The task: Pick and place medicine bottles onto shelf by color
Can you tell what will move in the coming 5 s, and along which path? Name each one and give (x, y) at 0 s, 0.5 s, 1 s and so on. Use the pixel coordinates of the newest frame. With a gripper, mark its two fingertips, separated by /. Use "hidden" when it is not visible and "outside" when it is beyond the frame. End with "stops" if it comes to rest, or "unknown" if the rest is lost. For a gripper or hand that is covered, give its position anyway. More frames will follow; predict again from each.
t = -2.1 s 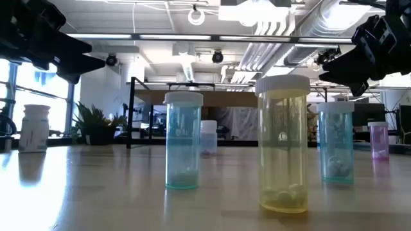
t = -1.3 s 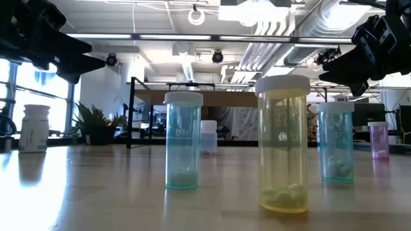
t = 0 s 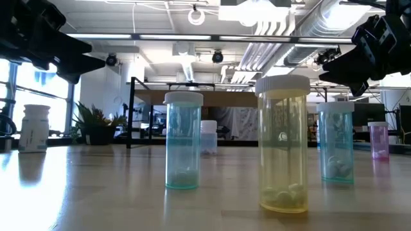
robot's left gripper: (105, 64)/(92, 50) (107, 54)/(95, 33) (111, 55)/(109, 31) (109, 25)/(110, 4) (96, 25)/(95, 9) (76, 58)/(70, 44) (47, 84)/(43, 78) (35, 98)/(59, 96) (23, 104)/(48, 110) (23, 110)/(41, 117) (29, 110)/(39, 114)

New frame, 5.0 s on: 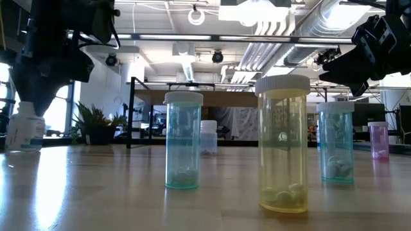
white medicine bottle: (26, 127) (92, 81) (138, 49) (152, 54) (156, 74) (159, 78) stops
robot's left gripper: (29, 110)/(39, 114) (100, 66)/(106, 64) (140, 33)/(145, 30) (151, 46)/(157, 45) (153, 68)/(160, 67) (155, 73)/(163, 71) (154, 73)/(165, 71) (154, 64)/(164, 60) (169, 37)/(176, 30) (173, 34)/(177, 23) (174, 31)/(178, 18)
robot's right gripper: (322, 70)/(319, 79) (322, 70)/(319, 79) (322, 70)/(319, 79) (322, 70)/(319, 79) (322, 70)/(319, 79) (322, 70)/(319, 79) (322, 70)/(319, 79) (319, 64)/(318, 76) (318, 47)/(316, 61) (332, 47)/(335, 61) (349, 88)/(362, 98)

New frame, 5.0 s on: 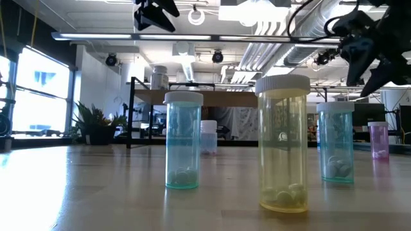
pink pill vial: (379, 141) (379, 141) (379, 141) (379, 141) (378, 141) (378, 141) (346, 110) (293, 60) (268, 36) (268, 52) (268, 68)
robot's left gripper: (174, 31)/(178, 18) (174, 31)/(178, 19) (174, 31)/(178, 19) (174, 32)/(178, 19) (174, 32)/(178, 19) (174, 32)/(178, 19) (175, 32)/(178, 20) (173, 36)/(178, 26) (171, 40)/(179, 30) stops
robot's right gripper: (349, 88)/(362, 98) (358, 84)/(371, 90) (369, 108)/(384, 111) (367, 122)/(382, 123) (369, 126)/(384, 127) (377, 130)/(386, 130) (349, 109)/(358, 111) (293, 53)/(298, 58) (270, 30)/(273, 33) (273, 42)/(274, 43) (271, 67)/(272, 68)

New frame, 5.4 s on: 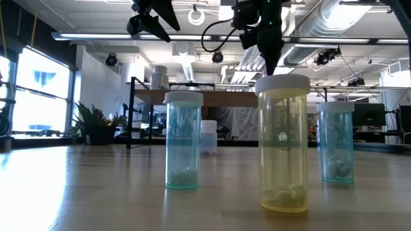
teal pill vial: (183, 140) (183, 140) (183, 140) (183, 140) (183, 140) (183, 140) (183, 140) (183, 140) (186, 130) (192, 105) (199, 80)
robot's left gripper: (170, 41)/(179, 31) (170, 41)/(179, 31) (171, 40)/(181, 25) (183, 38)/(188, 19) (192, 47)/(182, 19) (204, 58)/(183, 27) (208, 95)/(182, 74) (204, 138)/(174, 137) (202, 136)/(186, 134) (202, 117)/(194, 114) (215, 68)/(215, 65)
robot's right gripper: (270, 76)/(270, 77) (271, 77)/(271, 79) (269, 72)/(270, 74) (267, 50)/(269, 53) (270, 31)/(276, 37) (268, 26)/(275, 32) (267, 25)/(274, 31) (266, 25)/(273, 31) (266, 25)/(273, 31) (267, 28)/(274, 33) (266, 31)/(272, 34)

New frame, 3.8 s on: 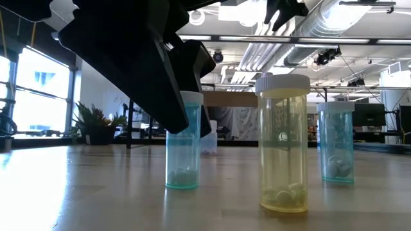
teal pill vial: (183, 140) (190, 115) (196, 90) (203, 65) (196, 58) (193, 64) (191, 73) (189, 81) (190, 84) stops
robot's left gripper: (205, 135)/(184, 133) (199, 134)/(189, 133) (212, 79)/(210, 75) (208, 63)/(210, 62) (200, 55)/(202, 54) (186, 64)/(189, 63) (190, 74)/(192, 73) (192, 81)/(195, 80) (192, 86)/(195, 86) (192, 86)/(196, 85) (194, 78)/(200, 76)

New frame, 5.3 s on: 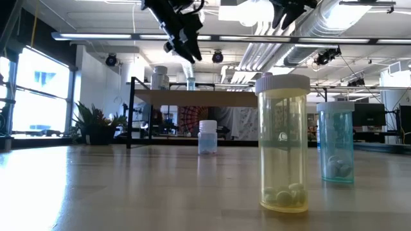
white bottle with blue label: (326, 134) (326, 134) (326, 134) (326, 134) (326, 134) (326, 134) (326, 134) (326, 134) (323, 123) (316, 96) (299, 61)
robot's left gripper: (195, 62)/(201, 59) (189, 26)/(194, 20) (174, 42)/(180, 35) (177, 40)/(182, 33) (179, 38)/(183, 31) stops
robot's right gripper: (274, 29)/(282, 30) (301, 37)/(310, 35) (314, 63)/(326, 63) (321, 86)/(335, 87) (315, 100)/(332, 103) (317, 114)/(334, 115) (316, 119)/(333, 120) (319, 124)/(332, 124) (318, 117)/(330, 118) (315, 82)/(326, 85) (298, 50)/(306, 52)

